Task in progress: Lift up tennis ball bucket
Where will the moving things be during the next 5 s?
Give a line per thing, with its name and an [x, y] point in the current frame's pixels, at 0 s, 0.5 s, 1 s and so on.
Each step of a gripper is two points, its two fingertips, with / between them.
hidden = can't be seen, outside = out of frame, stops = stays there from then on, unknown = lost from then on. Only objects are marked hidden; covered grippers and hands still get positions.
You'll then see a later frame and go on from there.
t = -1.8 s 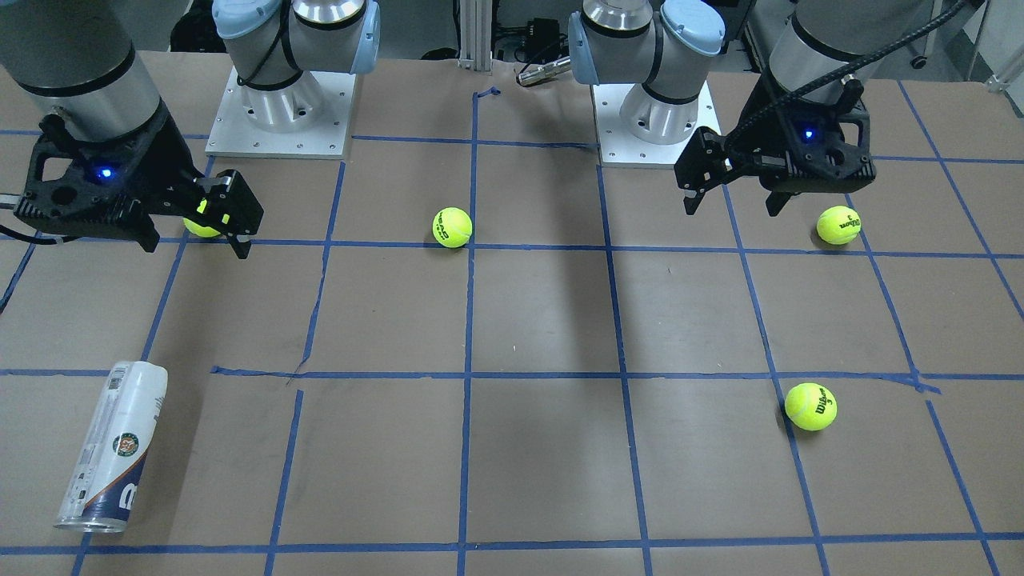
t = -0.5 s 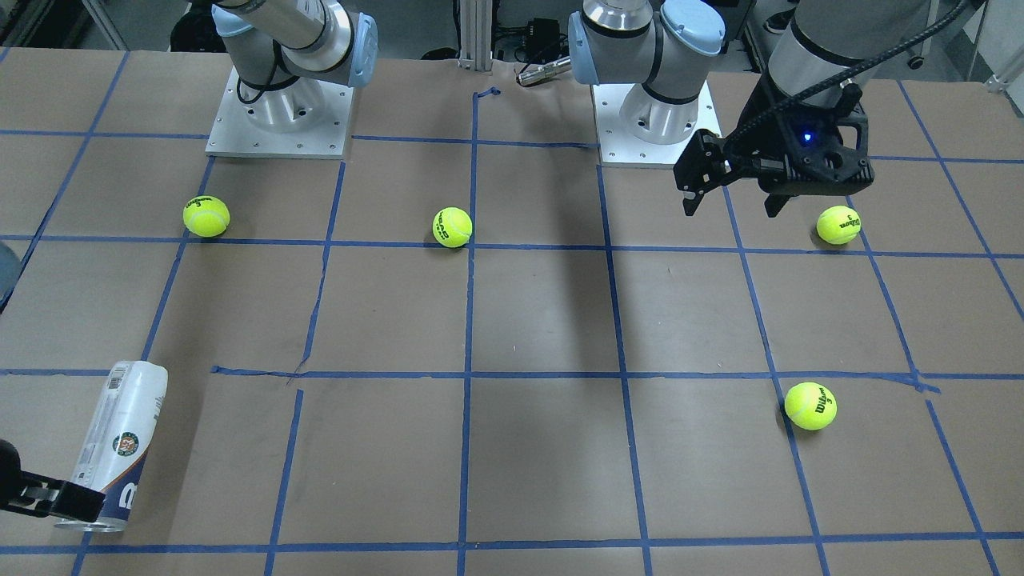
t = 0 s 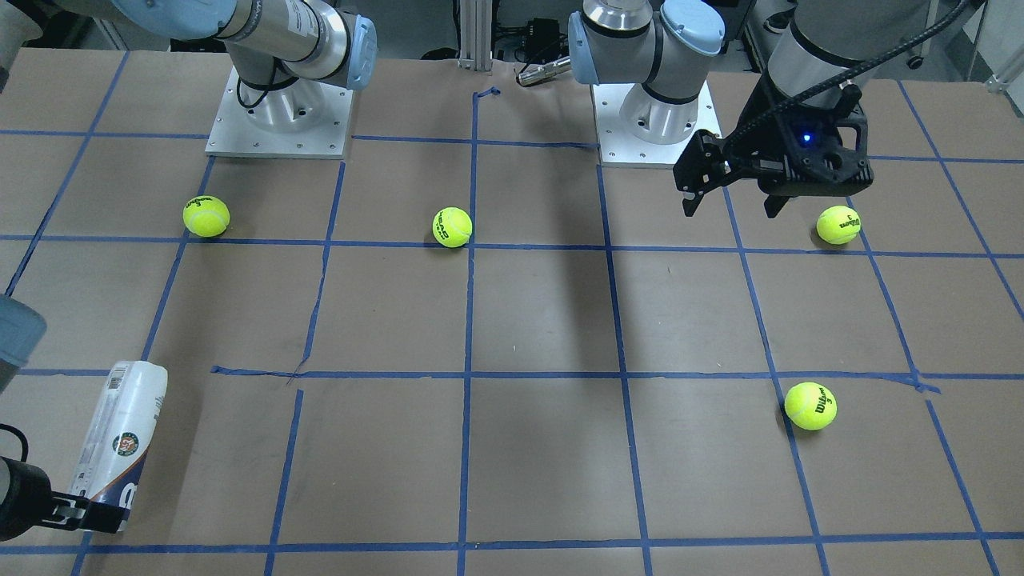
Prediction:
clear tennis ball can with white label: [114, 446] [116, 444] [117, 443] [178, 433] [293, 417] [408, 400] [471, 392] [483, 392] [495, 392] stops
robot's left gripper: [764, 213]/[690, 212] [764, 213]/[690, 213] [764, 213]/[690, 212] [764, 214]/[689, 213] [764, 214]/[689, 213] [769, 216]/[694, 215] [792, 212]/[716, 214] [804, 211]/[728, 214] [803, 212]/[726, 214] [802, 212]/[726, 214] [780, 255]/[710, 258]
robot's right gripper: [115, 522]/[45, 510] [135, 521]/[67, 515] [131, 522]/[74, 518] [210, 501]/[145, 512] [438, 421]/[391, 458] [514, 386]/[500, 434] [557, 358]/[555, 402] [564, 351]/[564, 394] [565, 355]/[565, 408] [478, 355]/[455, 417] [331, 294]/[263, 348]

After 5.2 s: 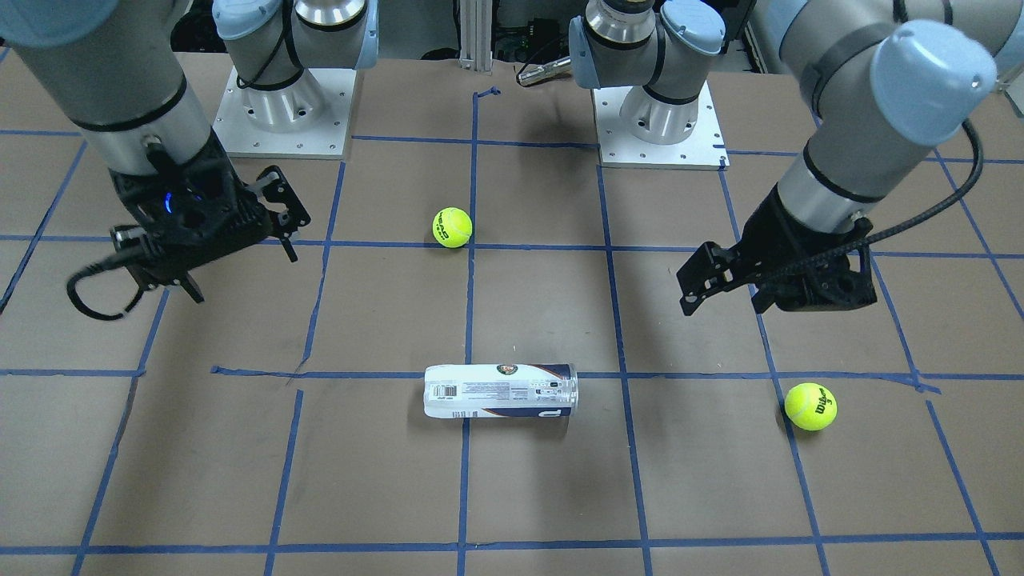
clear tennis ball can with white label: [501, 392] [501, 392] [501, 392] [501, 392] [501, 392] [501, 392] [505, 393] [520, 396] [601, 419] [683, 441] [649, 442]
robot's left gripper: [753, 305]/[688, 307] [689, 387]/[632, 386] [632, 419]/[582, 413] [598, 416]/[550, 409] [580, 399]/[533, 392] [573, 385]/[527, 380] [552, 383]/[524, 382] [558, 395]/[550, 396] [628, 417]/[623, 418] [676, 431]/[672, 432] [622, 438]/[617, 438]
robot's right gripper: [292, 259]/[208, 296] [269, 208]/[176, 214] [268, 195]/[175, 200] [241, 199]/[147, 198] [235, 193]/[141, 193] [228, 192]/[132, 192] [218, 192]/[120, 189] [221, 191]/[124, 187] [223, 179]/[127, 177] [207, 183]/[150, 182] [189, 185]/[175, 184]

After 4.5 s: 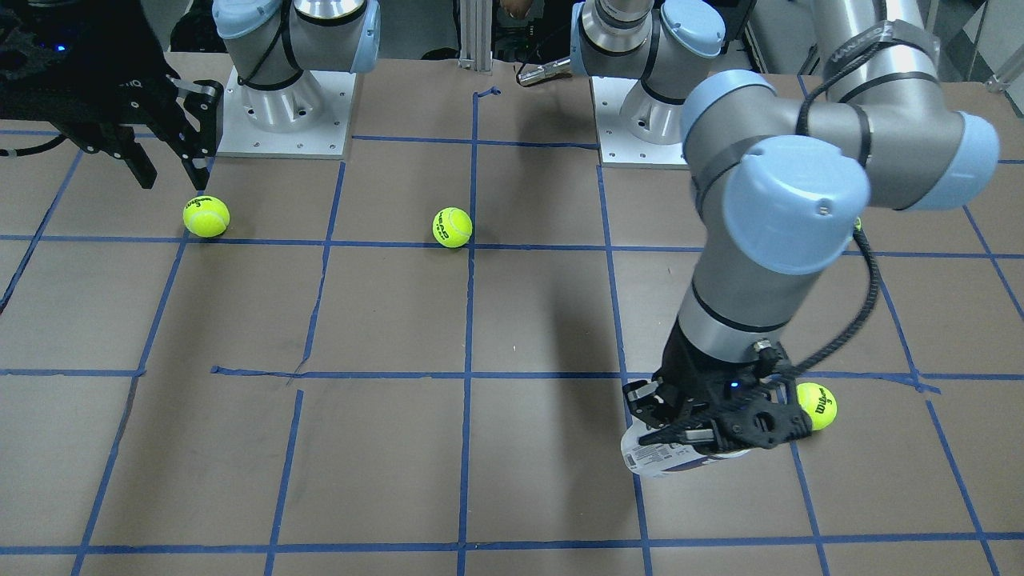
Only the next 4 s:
clear tennis ball can with white label: [690, 443] [646, 442] [602, 441] [579, 436] [577, 427] [574, 419] stops
robot's left gripper: [673, 432]/[668, 433] [617, 438]/[612, 438] [569, 435]/[564, 435] [551, 428]/[546, 428] [554, 416]/[521, 412] [588, 367]/[508, 360] [687, 292]/[600, 295] [799, 246]/[721, 260] [795, 207]/[718, 217]
robot's right gripper: [205, 184]/[153, 183] [189, 185]/[176, 184] [192, 185]/[172, 185] [227, 178]/[136, 176] [235, 176]/[140, 174] stops

